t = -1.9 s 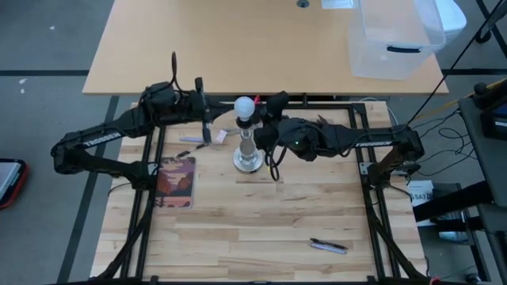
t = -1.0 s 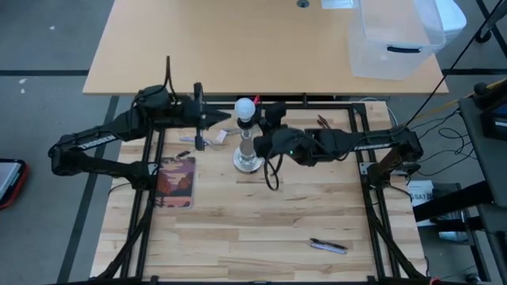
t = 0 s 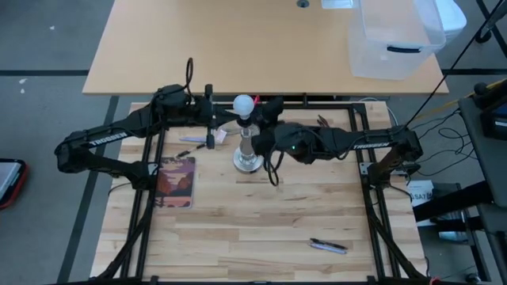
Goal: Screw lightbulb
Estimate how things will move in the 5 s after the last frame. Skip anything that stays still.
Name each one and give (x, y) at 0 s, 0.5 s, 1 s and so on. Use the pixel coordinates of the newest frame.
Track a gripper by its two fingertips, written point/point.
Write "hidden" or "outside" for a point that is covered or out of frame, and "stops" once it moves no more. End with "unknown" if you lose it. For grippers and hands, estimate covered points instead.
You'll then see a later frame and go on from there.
robot's left gripper: (238, 116)/(238, 116) (235, 105)/(235, 105) (232, 116)/(232, 116) (235, 114)/(235, 114) (236, 107)/(236, 107) (241, 106)/(241, 106) (229, 113)/(229, 113) (234, 120)/(234, 120) (233, 112)/(233, 112) (231, 107)/(231, 107) (229, 106)/(229, 106)
robot's right gripper: (252, 113)/(252, 113) (250, 125)/(250, 125) (256, 105)/(256, 105) (253, 104)/(253, 104) (253, 109)/(253, 109) (250, 118)/(250, 118) (254, 114)/(254, 114) (251, 94)/(251, 94) (248, 100)/(248, 100) (248, 111)/(248, 111) (249, 118)/(249, 118)

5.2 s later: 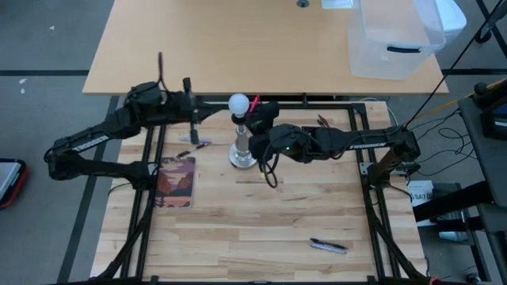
robot's left gripper: (222, 108)/(222, 108) (192, 121)/(192, 121) (181, 132)/(181, 132) (195, 138)/(195, 138) (212, 128)/(212, 128) (226, 119)/(227, 125) (231, 120)/(231, 132) (243, 119)/(243, 131) (247, 126)/(247, 131) stops
robot's right gripper: (247, 122)/(247, 122) (245, 131)/(245, 131) (295, 120)/(295, 120) (310, 139)/(310, 139) (306, 125)/(306, 125) (276, 112)/(278, 103) (255, 112)/(262, 93) (252, 107)/(260, 88) (251, 109)/(259, 90) (240, 109)/(250, 94) (230, 106)/(242, 90)

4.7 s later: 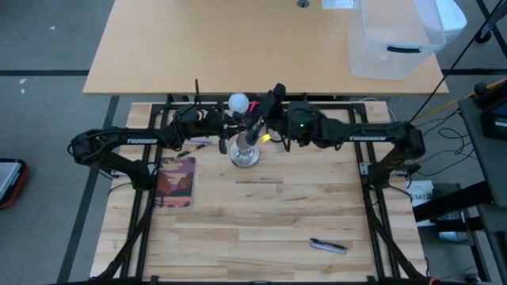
robot's left gripper: (247, 124)/(247, 128) (247, 125)/(247, 128) (247, 130)/(247, 133) (247, 135)/(246, 139) (246, 138)/(245, 141) (246, 138)/(245, 142) (246, 138)/(245, 141) (246, 137)/(246, 141) (247, 133)/(246, 137) (247, 130)/(247, 134) (247, 129)/(247, 133)
robot's right gripper: (235, 110)/(246, 94) (228, 104)/(241, 90) (226, 109)/(235, 95) (229, 115)/(234, 99) (235, 119)/(234, 102) (234, 115)/(233, 94) (234, 110)/(236, 85) (237, 114)/(243, 90) (236, 109)/(248, 90) (230, 108)/(245, 92) (231, 107)/(243, 94)

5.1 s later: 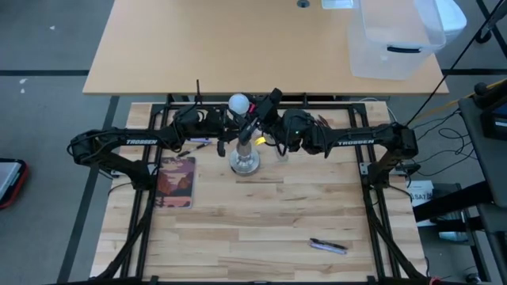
white light bulb: (238, 105) (234, 113) (236, 114) (237, 114) (238, 114) (239, 113) (240, 112) (241, 111) (238, 112) (234, 114) (235, 118)
robot's left gripper: (247, 129)/(247, 133) (247, 138)/(246, 142) (247, 140)/(246, 144) (246, 142)/(245, 145) (246, 142)/(245, 146) (247, 139)/(246, 143) (248, 135)/(247, 138) (248, 134)/(248, 138) (248, 135)/(248, 138) (247, 142)/(246, 146) (246, 145)/(245, 148)
robot's right gripper: (231, 108)/(242, 94) (228, 119)/(235, 102) (233, 121)/(232, 102) (237, 119)/(234, 101) (235, 120)/(231, 95) (226, 116)/(238, 93) (227, 115)/(244, 96) (228, 110)/(246, 95) (229, 110)/(242, 98) (221, 118)/(230, 102) (227, 123)/(227, 106)

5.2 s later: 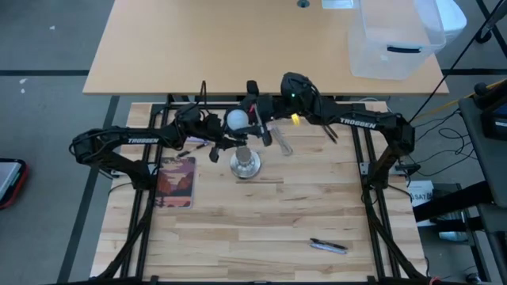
silver table lamp base: (244, 157) (242, 163) (240, 165) (239, 167) (241, 165) stops
robot's right gripper: (233, 128)/(228, 111) (238, 134)/(230, 117) (237, 140)/(226, 124) (229, 133)/(220, 111) (231, 128)/(228, 101) (226, 118)/(236, 95) (232, 116)/(249, 100) (230, 117)/(245, 103) (225, 122)/(236, 108) (220, 135)/(223, 118) (227, 142)/(222, 124)

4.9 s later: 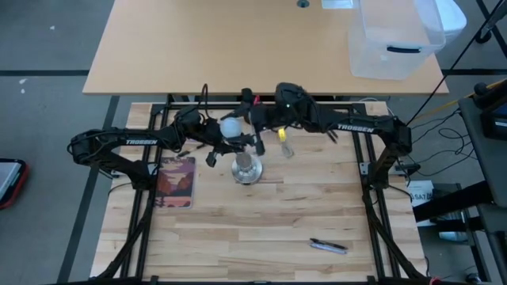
white light bulb: (231, 128) (235, 129) (234, 129) (234, 126) (239, 119) (241, 114) (241, 111) (240, 113) (237, 115) (236, 118) (238, 125)
robot's left gripper: (245, 152)/(243, 156) (245, 155)/(243, 158) (246, 155)/(244, 159) (247, 152)/(245, 156) (250, 143)/(249, 146) (251, 138)/(250, 141) (251, 135)/(251, 138) (251, 136)/(251, 139) (251, 138)/(251, 142) (250, 142)/(250, 146) (249, 151)/(247, 155)
robot's right gripper: (225, 141)/(221, 124) (236, 139)/(227, 123) (233, 141)/(223, 124) (230, 142)/(219, 119) (227, 132)/(227, 105) (228, 120)/(240, 98) (230, 114)/(247, 97) (227, 113)/(241, 99) (223, 117)/(234, 102) (226, 124)/(229, 107) (231, 135)/(227, 118)

